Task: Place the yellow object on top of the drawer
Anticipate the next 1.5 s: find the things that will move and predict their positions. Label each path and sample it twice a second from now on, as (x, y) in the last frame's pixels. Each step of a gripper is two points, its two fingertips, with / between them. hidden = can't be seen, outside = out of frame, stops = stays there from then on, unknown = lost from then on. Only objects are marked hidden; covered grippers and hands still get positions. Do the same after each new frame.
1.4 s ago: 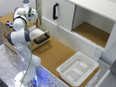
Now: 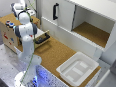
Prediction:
gripper: (25, 20)/(23, 21) (26, 17)/(22, 19) (27, 16)/(22, 18) (30, 20)/(24, 22)

